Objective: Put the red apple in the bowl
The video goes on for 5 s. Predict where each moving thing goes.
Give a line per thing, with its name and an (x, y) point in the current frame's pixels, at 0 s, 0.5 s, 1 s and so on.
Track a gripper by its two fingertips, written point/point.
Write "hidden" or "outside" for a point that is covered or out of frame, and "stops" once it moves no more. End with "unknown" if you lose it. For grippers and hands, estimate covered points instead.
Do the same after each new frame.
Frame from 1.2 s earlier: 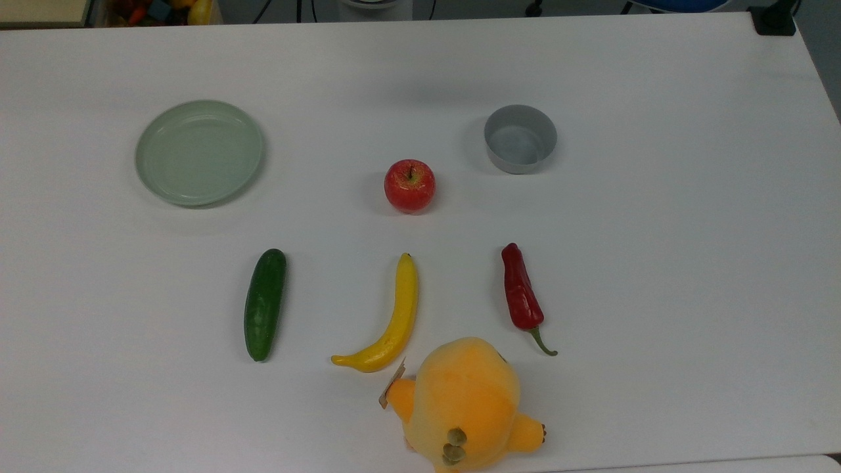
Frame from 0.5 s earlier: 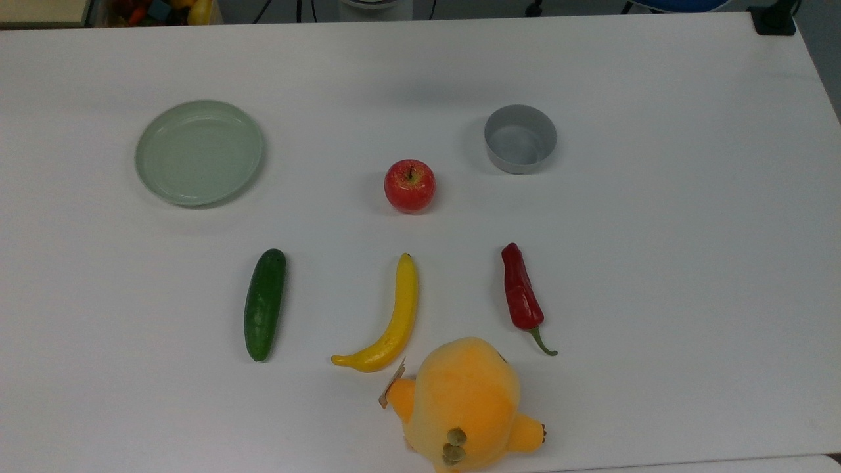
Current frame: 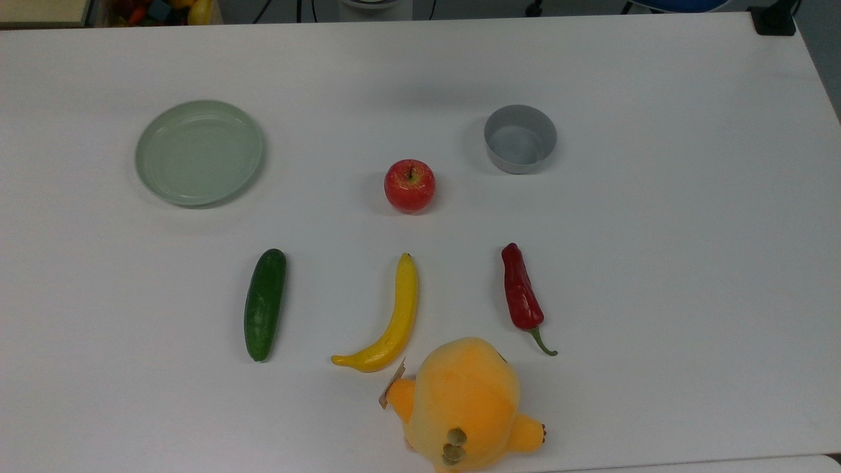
red apple: (410, 185) (410, 185) (410, 185) (410, 185) (410, 185) (410, 185) (408, 186) (405, 189) (402, 188) (393, 165) (382, 83)
gripper: outside (321, 38)/(395, 32) (351, 91)/(420, 82) (368, 139)/(430, 130) (370, 166)/(427, 158) (382, 180)/(437, 173) (379, 183)/(433, 176) (382, 186)/(428, 180) (381, 187)/(426, 182) (369, 167)/(418, 162) (343, 74)/(399, 73)

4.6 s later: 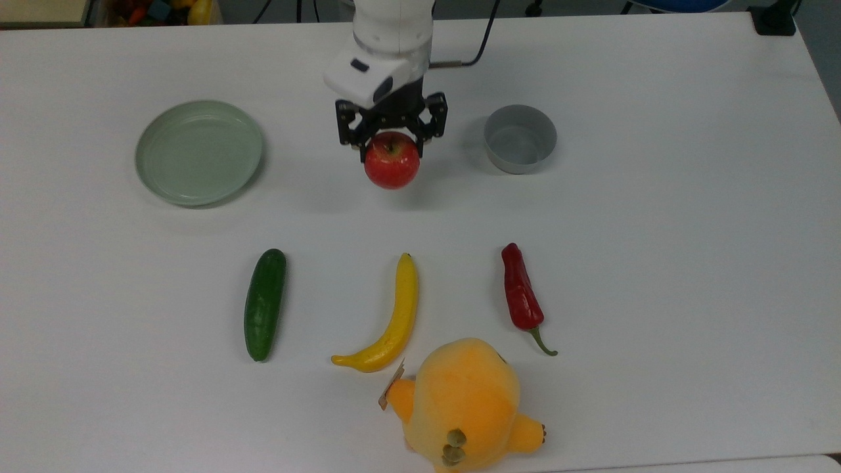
red apple: (392, 160) (381, 72) (427, 29) (491, 36) (517, 72) (523, 115) (522, 129) stops
gripper: (367, 159)/(416, 155) (342, 62)/(398, 60) (389, 28)/(447, 20) (475, 27)/(527, 14) (496, 82)/(541, 69) (502, 115)/(544, 107) (501, 126)/(548, 118) (491, 113)/(544, 106) outside outside (324, 1)/outside

